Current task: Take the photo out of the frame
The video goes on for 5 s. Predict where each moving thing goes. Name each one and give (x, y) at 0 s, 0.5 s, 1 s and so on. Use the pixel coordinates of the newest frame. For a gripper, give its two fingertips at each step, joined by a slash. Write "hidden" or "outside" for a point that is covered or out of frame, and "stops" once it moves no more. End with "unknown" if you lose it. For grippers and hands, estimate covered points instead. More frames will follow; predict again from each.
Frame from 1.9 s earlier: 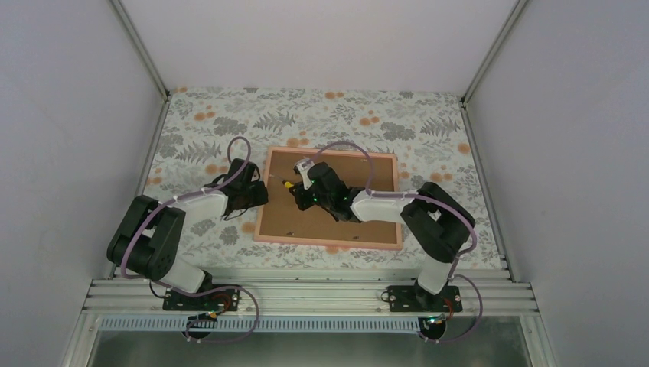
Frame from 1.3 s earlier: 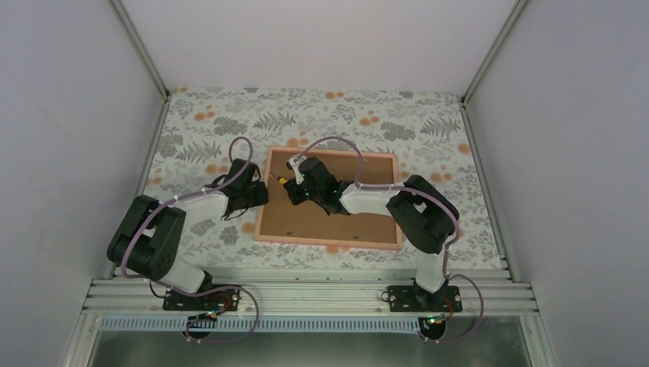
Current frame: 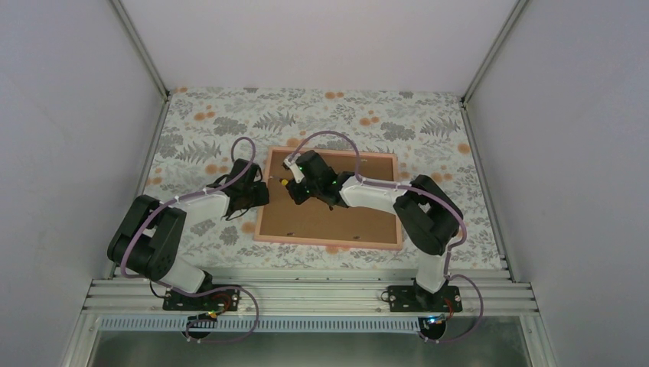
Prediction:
pink picture frame: (329, 198) (329, 198) (329, 198) (329, 198) (329, 198) (323, 189) (313, 174) stops
brown backing board: (329, 198) (329, 198) (329, 198) (329, 198) (329, 198) (323, 189) (313, 174) stops
yellow screwdriver: (285, 182) (282, 180) (281, 180) (281, 181) (288, 183) (323, 177) (378, 163) hidden hidden hidden hidden
robot's left gripper: (261, 195)/(266, 194) (261, 195)/(266, 194) (261, 195)/(266, 194) (261, 195)/(265, 194) (260, 195)/(265, 194) (253, 188)/(258, 187) (238, 170)/(250, 167) (228, 180)/(251, 174) (234, 212)/(258, 202) (240, 217)/(262, 205) (241, 206)/(265, 194)
robot's right gripper: (288, 187)/(290, 186) (284, 185)/(286, 183) (283, 184)/(285, 183) (285, 185)/(286, 184) (289, 185)/(291, 183) (313, 176)/(316, 174) (377, 162)/(380, 162) (404, 171)/(406, 172) (402, 181)/(409, 186) (378, 175)/(395, 183) (360, 192)/(378, 196)

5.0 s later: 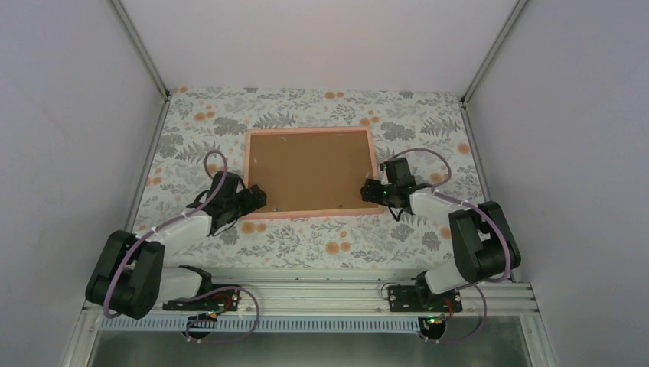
pink picture frame: (312, 172) (306, 171) (302, 169) (301, 169) (301, 168) (299, 165) (296, 162) (298, 168) (298, 173) stops
brown backing board: (312, 172) (306, 171) (302, 169) (301, 169) (301, 168) (299, 165) (296, 162) (298, 168) (298, 173) stops
robot's left gripper: (241, 207)/(265, 195) (227, 184)/(254, 175) (234, 153)/(261, 145) (237, 200)/(261, 190) (252, 195)/(266, 189) (250, 176)/(258, 174) (250, 178)/(260, 174) (249, 178)/(255, 176) (243, 172)/(248, 171) stops
robot's right gripper: (361, 191)/(379, 196) (339, 215)/(359, 216) (310, 237)/(331, 232) (309, 224)/(330, 215) (306, 225)/(325, 213) (302, 223)/(320, 209) (300, 220)/(319, 206) (299, 230)/(313, 212) (296, 242)/(304, 223) (294, 243)/(299, 224) (287, 235)/(293, 220)

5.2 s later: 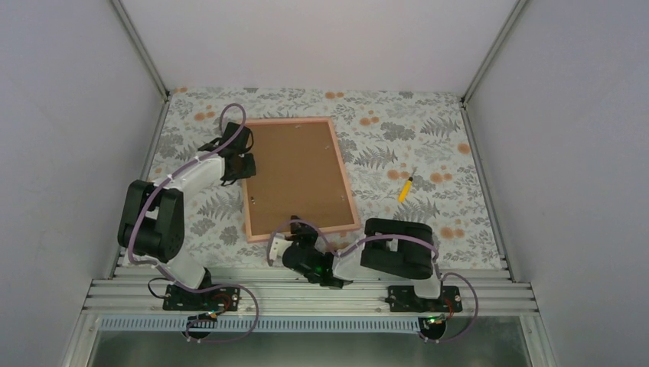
pink picture frame: (297, 177) (295, 169) (291, 146) (295, 138) (305, 139) (308, 151) (309, 165) (308, 170) (308, 176) stops
autumn forest photo with white border: hidden hidden hidden (292, 136) (301, 137) (306, 151) (308, 166) (308, 171) (307, 176) stops
brown backing board: (297, 177) (295, 169) (291, 146) hidden hidden hidden hidden hidden hidden hidden hidden
robot's left gripper: (241, 170)/(246, 170) (227, 151)/(240, 148) (193, 135)/(218, 126) (194, 148)/(222, 139) (205, 154)/(234, 145) (209, 164)/(235, 153) (213, 172)/(238, 162) (216, 174)/(241, 165) (223, 178)/(245, 172) (227, 171)/(249, 167) (237, 172)/(247, 171)
robot's right gripper: (290, 231)/(294, 220) (290, 219)/(291, 214) (294, 191)/(297, 185) (307, 165)/(311, 161) (329, 148)/(332, 145) (350, 140)/(352, 140) (360, 161)/(361, 163) (362, 178)/(363, 180) (365, 180)/(372, 187) (362, 185)/(376, 190) (365, 191)/(371, 192)

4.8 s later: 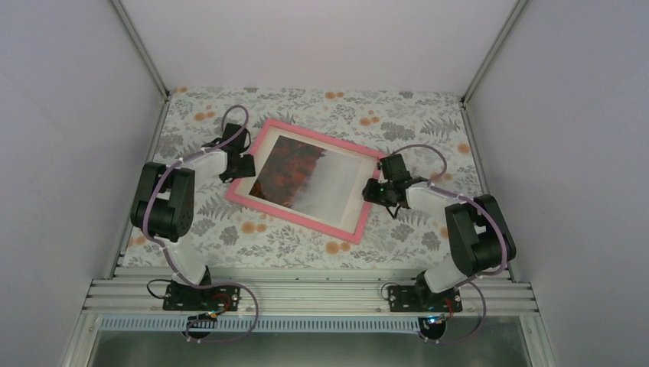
pink picture frame: (307, 179) (307, 177) (307, 179) (306, 185) (306, 185) (306, 185) (308, 183) (316, 183) (330, 186) (339, 191) (338, 188)
autumn forest photo with white border: (307, 179) (307, 177) (307, 179) (306, 185) (306, 185) (306, 185) (308, 183) (316, 183) (328, 186) (336, 191) (336, 191)
robot's left gripper: (232, 172)/(250, 170) (238, 177)/(247, 177) (247, 214)/(256, 213) (248, 226)/(271, 226) (245, 163)/(272, 166) (251, 145)/(275, 151) (259, 150)/(269, 153) (254, 167)/(262, 168) (284, 198)/(292, 198) (276, 199)/(292, 199) (282, 199)/(292, 200)
robot's right gripper: (363, 192)/(373, 195) (366, 180)/(370, 181) (356, 153)/(360, 153) (349, 151)/(361, 149) (363, 184)/(382, 188) (353, 197)/(369, 203) (351, 193)/(360, 196) (356, 172)/(360, 173) (377, 168)/(382, 169) (380, 180)/(390, 182) (383, 184)/(386, 185)

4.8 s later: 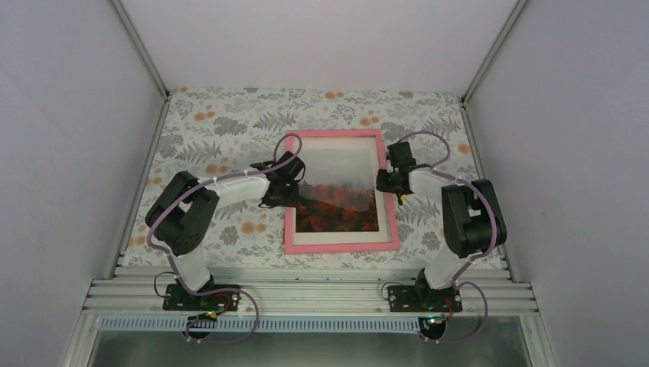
pink picture frame: (339, 191) (338, 185) (337, 180) (328, 180) (304, 174) (261, 167) (232, 154) (219, 148) stops
robot's left gripper: (279, 199)/(293, 200) (286, 198)/(291, 199) (280, 191)/(286, 192) (270, 187)/(277, 188) (251, 181)/(257, 181) (201, 172)/(207, 172) (172, 168)/(178, 168) (159, 160)/(164, 160) (146, 160)/(173, 163) (220, 131)/(251, 130) (273, 148)/(301, 149)
robot's right gripper: (382, 183)/(389, 184) (386, 184)/(390, 185) (383, 179)/(386, 179) (373, 179)/(376, 179) (361, 174)/(372, 175) (350, 174)/(366, 175) (346, 187)/(363, 187) (346, 186)/(364, 186) (346, 188)/(366, 188) (350, 187)/(374, 187) (347, 195)/(372, 193)

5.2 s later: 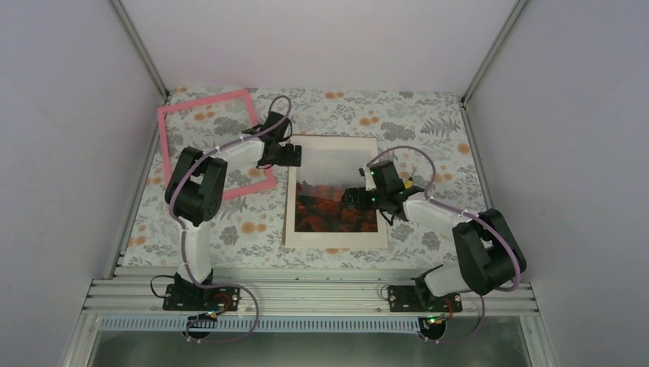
autumn forest photo with white border: (336, 191) (336, 191) (336, 191) (338, 180) (339, 170) (336, 166) stops
brown backing board: (335, 190) (335, 190) (335, 190) (338, 179) (339, 169) stops
robot's left gripper: (272, 159)/(299, 160) (264, 174)/(292, 174) (274, 201)/(301, 201) (289, 195)/(315, 194) (292, 173)/(318, 171) (270, 175)/(297, 173) (256, 194)/(281, 189) (253, 203)/(277, 197) (261, 207)/(285, 202) (257, 202)/(281, 195) (255, 202)/(279, 195)
robot's right gripper: (342, 199)/(368, 197) (339, 210)/(366, 206) (364, 204)/(391, 210) (355, 191)/(380, 196) (354, 167)/(380, 172) (332, 183)/(359, 176) (297, 227)/(316, 204) (295, 225)/(313, 201) (294, 215)/(314, 192) (292, 222)/(309, 197) (293, 216)/(310, 192)

